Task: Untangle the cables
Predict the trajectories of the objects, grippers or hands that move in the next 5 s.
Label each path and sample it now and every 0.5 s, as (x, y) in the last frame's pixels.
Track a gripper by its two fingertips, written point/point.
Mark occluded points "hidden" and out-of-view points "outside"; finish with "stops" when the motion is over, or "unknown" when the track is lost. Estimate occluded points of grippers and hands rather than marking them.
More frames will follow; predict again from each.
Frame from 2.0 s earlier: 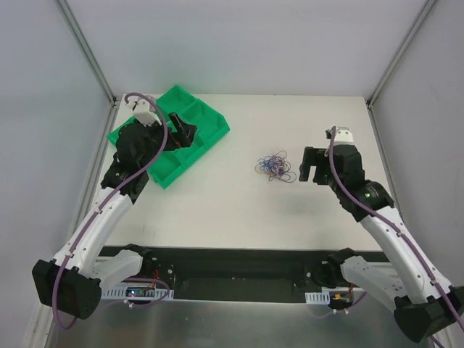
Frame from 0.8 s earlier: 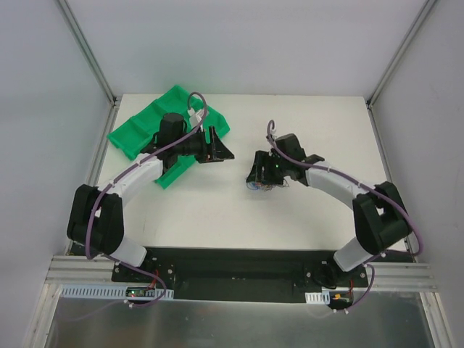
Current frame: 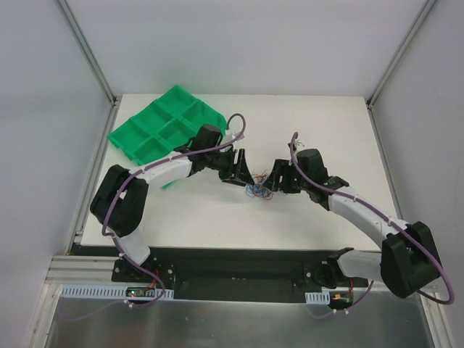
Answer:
multicolored cable bundle: (260, 186) (260, 186) (260, 186) (260, 188) (255, 196) (254, 208) (260, 217) (258, 217) (266, 212) (298, 197) (308, 194)
thin white cable: (260, 186) (260, 186) (260, 186) (259, 187) (255, 193) (252, 188) (252, 169) (247, 160) (240, 139) (219, 125) (217, 129)
thin white cable: (260, 186) (260, 186) (260, 186) (260, 188) (255, 195) (253, 206) (258, 215) (256, 215) (264, 210) (298, 197) (308, 194)
robot's left gripper: (247, 183)/(254, 182) (240, 173)/(251, 181) (248, 174)/(254, 183) (258, 182)/(258, 182) (259, 182)/(259, 182) (267, 169)/(267, 169) (248, 125)/(248, 126) (245, 122)/(246, 123) (212, 98)/(212, 98) (175, 94)/(176, 94) (147, 88)/(147, 88)
robot's right gripper: (265, 184)/(278, 185) (264, 185)/(277, 187) (266, 189)/(279, 190) (266, 190)/(280, 192) (262, 186)/(277, 189) (253, 190)/(268, 193) (278, 181)/(296, 185) (255, 194)/(274, 188) (268, 192)/(289, 192) (302, 184)/(324, 190) (304, 186)/(328, 192)

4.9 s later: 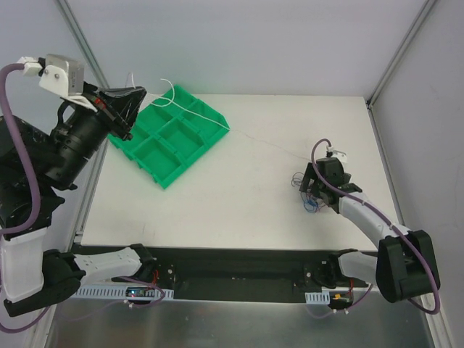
multicolored cable bundle: (309, 194) (304, 194) (302, 194) (301, 194) (299, 194) (299, 194) (299, 194) (293, 196) (287, 196) (243, 209) (237, 212)
thin white cable: (213, 122) (239, 178) (260, 200) (262, 204) (257, 209) (257, 209) (257, 209) (257, 209) (255, 206) (250, 220) (232, 243)
thin white cable: (309, 194) (304, 194) (302, 194) (300, 193) (298, 192) (298, 192) (298, 192) (291, 190) (286, 187) (252, 186) (252, 185)
robot's left gripper: (147, 87)/(147, 87) (219, 154)/(219, 155) (245, 185)/(245, 185) (248, 186)/(257, 190) (262, 184)/(272, 189) (278, 185)/(286, 187) (287, 187)/(288, 187) (289, 179)/(289, 180) (281, 171)/(281, 172) (259, 155)/(259, 155) (267, 158)/(267, 158)
robot's right gripper: (306, 186)/(330, 193) (288, 186)/(310, 187) (290, 185)/(312, 185) (283, 189)/(304, 188) (294, 182)/(316, 183) (303, 185)/(325, 190) (304, 186)/(325, 193) (300, 189)/(322, 196) (302, 189)/(324, 198) (306, 187)/(328, 195) (257, 201)/(273, 192)

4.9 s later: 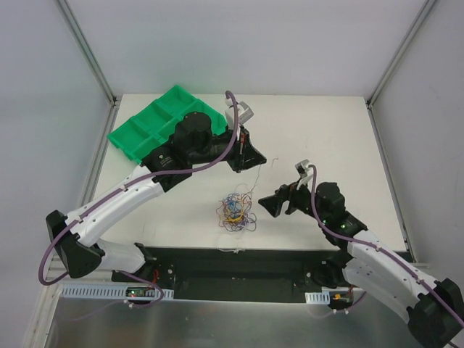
multicolored cable bundle: (236, 212) (245, 211) (238, 212) (239, 212) (241, 213) (287, 204) (298, 198) stops
thin white cable: (231, 243) (234, 243) (234, 243) (235, 244) (237, 244) (256, 241) (273, 238) stops
thin white cable: (251, 186) (262, 176) (235, 144) (232, 142) (214, 135) (178, 142) (192, 159) (187, 149) (184, 139) (193, 115) (236, 100)
robot's left gripper: (267, 159)/(267, 159) (270, 148)/(271, 148) (222, 91)/(222, 91) (222, 109)/(222, 109) (191, 104)/(192, 104) (131, 102)/(132, 102) (154, 122)/(155, 122) (157, 124)/(157, 124) (149, 123)/(150, 123) (159, 134)/(160, 134) (205, 135)/(206, 135)
robot's right gripper: (259, 200)/(275, 191) (240, 194)/(258, 189) (272, 188)/(292, 189) (239, 205)/(257, 194) (226, 212)/(243, 202) (286, 191)/(307, 191) (281, 179)/(305, 175) (245, 187)/(261, 173) (214, 192)/(223, 173) (241, 138)/(241, 138) (306, 42)/(306, 42)

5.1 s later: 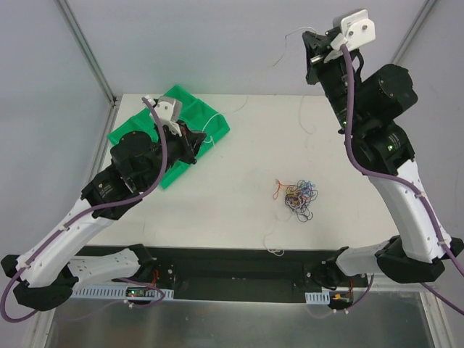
thin white cable: (250, 98) (205, 155) (212, 203) (211, 213) (208, 209) (205, 202) (192, 160) (157, 151) (154, 150) (153, 150) (156, 154)
robot's left gripper: (205, 132)/(205, 132) (184, 155)/(184, 156) (201, 177)/(201, 177) (226, 190)/(227, 190) (226, 192)/(243, 200) (234, 195)/(235, 195) (197, 143)/(197, 143) (157, 117)/(158, 117) (163, 114)/(164, 114) (151, 125)/(151, 125) (157, 151)/(157, 151)
robot's right gripper: (305, 34)/(305, 34) (224, 158)/(224, 158) (221, 185)/(227, 181) (264, 193)/(275, 189) (274, 196)/(286, 192) stops

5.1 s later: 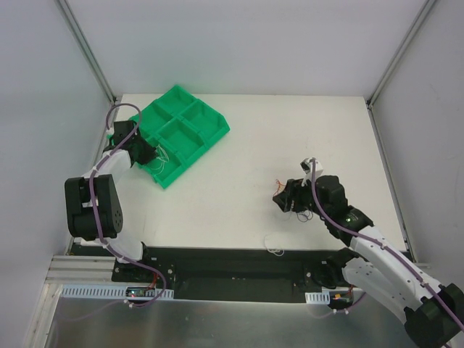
thin white cable: (274, 238) (274, 238) (274, 238) (274, 238) (274, 238) (274, 230) (271, 210) (266, 197) (263, 195) (262, 193) (261, 189)
robot's left gripper: (157, 154)/(157, 154) (148, 152)/(160, 138) (162, 133)/(176, 125) (253, 185)/(264, 191) (273, 224)/(282, 231) (279, 226)/(279, 226) (270, 198)/(270, 198) (264, 191)/(264, 191) (262, 187)/(262, 187) (261, 183)/(261, 183) (260, 181)/(260, 181)
robot's right gripper: (274, 198)/(287, 195) (274, 198)/(287, 195) (275, 194)/(289, 193) (301, 190)/(314, 195) (304, 192)/(317, 197) (295, 196)/(309, 199) (274, 206)/(286, 204) (269, 211)/(280, 208) (266, 209)/(275, 203) (266, 211)/(269, 206) (269, 207)/(269, 207)

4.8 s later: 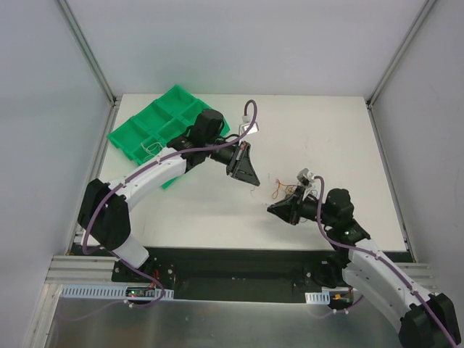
thin white cable: (262, 192) (260, 184) (259, 182) (260, 180) (260, 177) (259, 178) (260, 177) (260, 176) (258, 174) (258, 173) (263, 170)
robot's left gripper: (261, 182)/(261, 182) (253, 171)/(253, 171) (251, 167)/(251, 167) (249, 166)/(249, 166) (249, 163)/(249, 163) stops
robot's right gripper: (268, 208)/(268, 207) (270, 208)/(270, 208) (272, 207)/(272, 207) (276, 203)/(276, 203) (285, 193)/(286, 193) (272, 203)/(280, 200) (268, 194)/(277, 190) (269, 185)/(278, 182) (264, 181)/(273, 178) (263, 176)/(265, 175) (283, 177)/(284, 178)

